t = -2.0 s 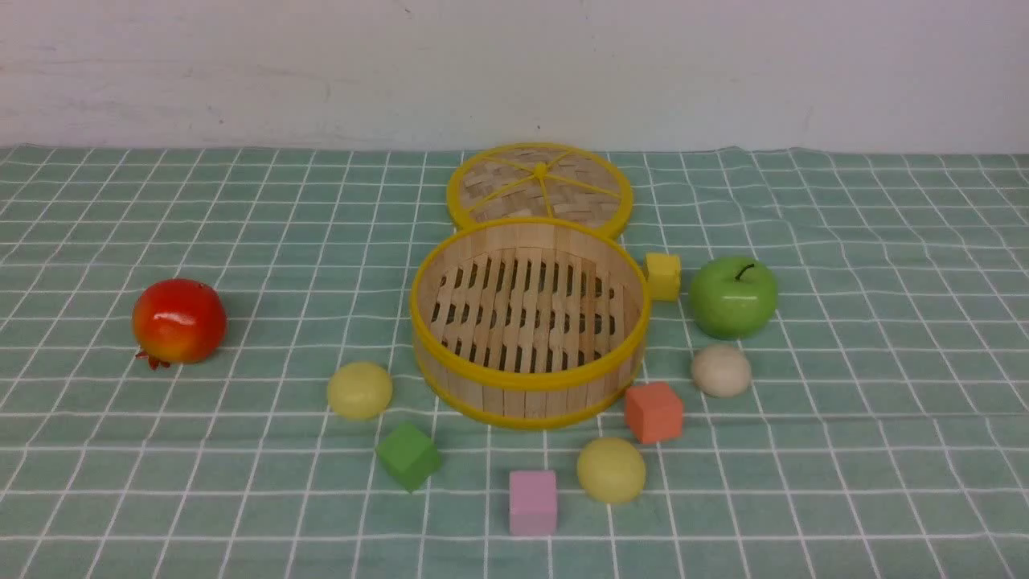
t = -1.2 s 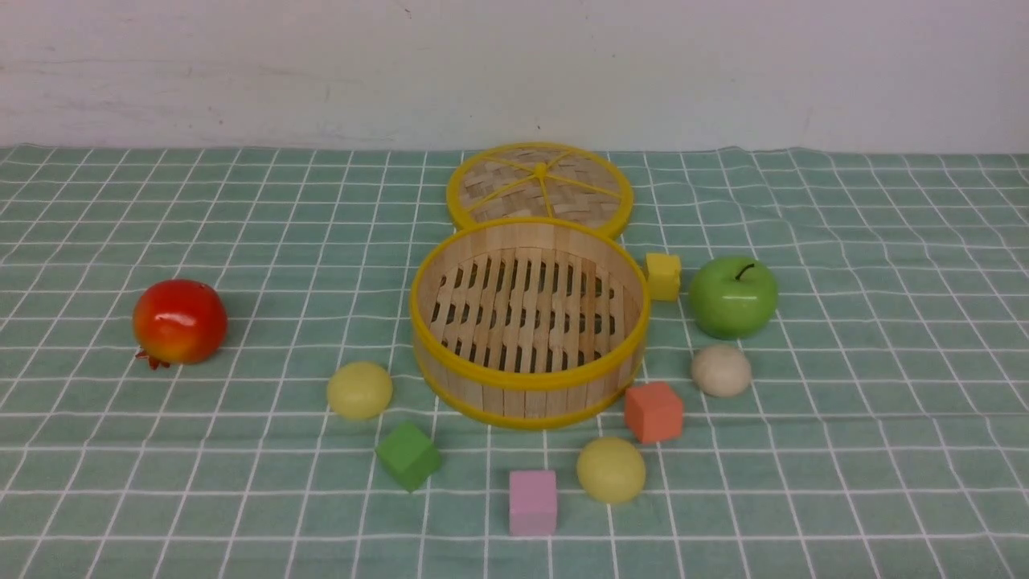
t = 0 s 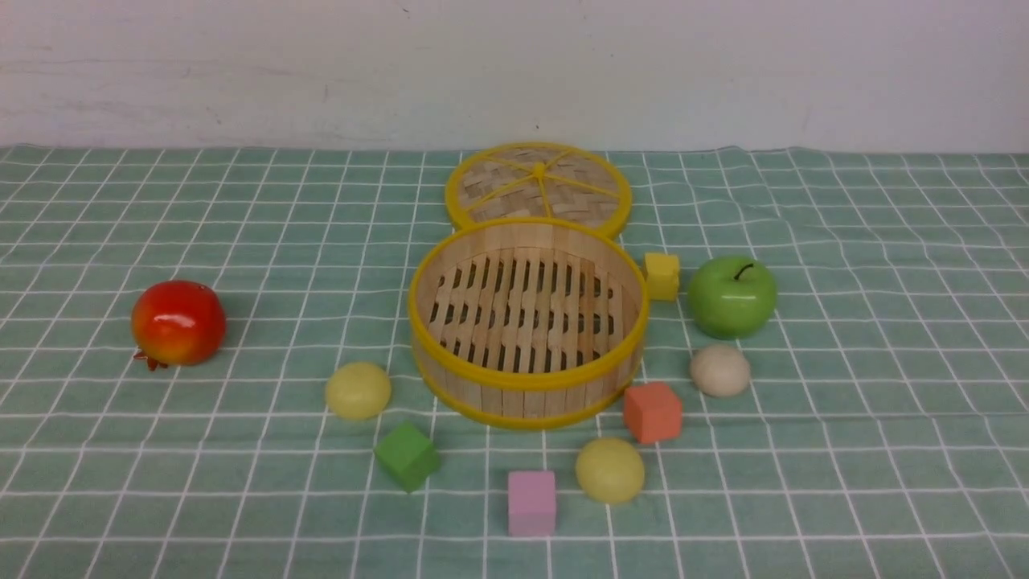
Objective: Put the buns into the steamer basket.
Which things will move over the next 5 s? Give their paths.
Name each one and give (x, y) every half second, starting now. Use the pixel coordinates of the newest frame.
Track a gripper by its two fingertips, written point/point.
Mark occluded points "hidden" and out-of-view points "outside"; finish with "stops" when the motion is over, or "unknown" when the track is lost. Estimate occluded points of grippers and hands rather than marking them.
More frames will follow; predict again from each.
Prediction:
yellow bun: (359, 391) (359, 391) (359, 391) (359, 391) (358, 391) (355, 393) (351, 374) (396, 326) (472, 302) (468, 309) (465, 314)
robot's left gripper: outside (68, 532)/(86, 528) (316, 403)/(316, 403) (343, 365)/(349, 366) (345, 371)/(379, 381) (341, 376)/(367, 385) (354, 382)/(354, 382) (393, 262)/(393, 262) (460, 299)/(461, 299) (444, 283)/(490, 302) (348, 89)/(348, 89)

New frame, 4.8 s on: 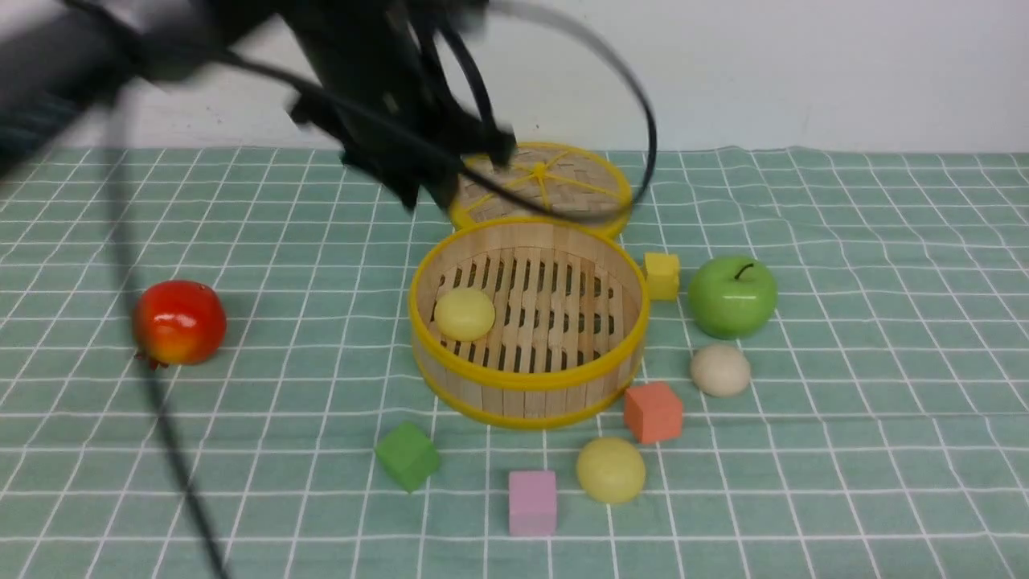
yellow bun: (611, 470) (611, 470) (611, 470) (611, 470) (611, 470) (611, 470) (611, 470) (612, 472) (591, 376) (564, 327) (559, 326)
robot's left gripper: (415, 199)/(451, 207) (263, 224)/(263, 224) (171, 476)/(171, 476) (170, 542)/(170, 542) stops
robot's right gripper: outside outside outside outside (961, 460)/(980, 456) (681, 429)/(686, 426) (598, 455)/(630, 439) (595, 458)/(620, 446) (614, 400)/(617, 399) (555, 312)/(557, 311) (531, 312)/(576, 296)

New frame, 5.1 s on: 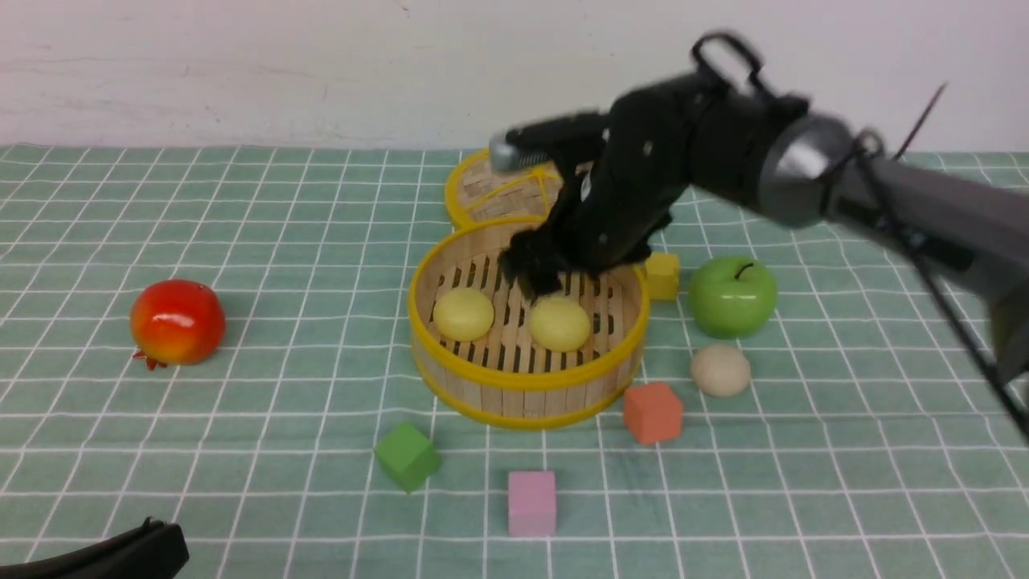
white bun: (720, 370) (720, 370) (720, 370) (721, 370) (724, 361) (693, 310) (523, 265) (516, 270) stops
robot's right gripper: (528, 286)/(586, 267) (743, 329)/(785, 317) (704, 336)/(737, 331) (706, 357)/(737, 352) (719, 360)/(732, 357) (690, 254)/(692, 253) (523, 246)/(527, 245) (505, 263)/(547, 250) (663, 126)/(702, 111) (860, 200)/(860, 200) (983, 307)/(984, 307)

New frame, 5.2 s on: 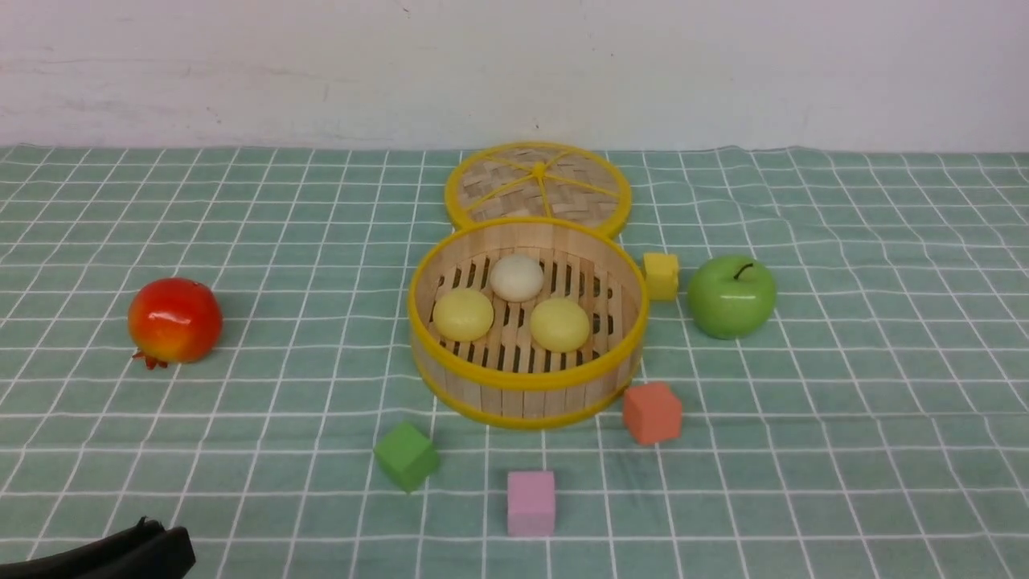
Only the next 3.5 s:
robot's left gripper: (160, 543)/(181, 549) (160, 544)/(182, 550) (159, 544)/(183, 551) (158, 544)/(184, 551) (59, 511)/(88, 515) outside stops

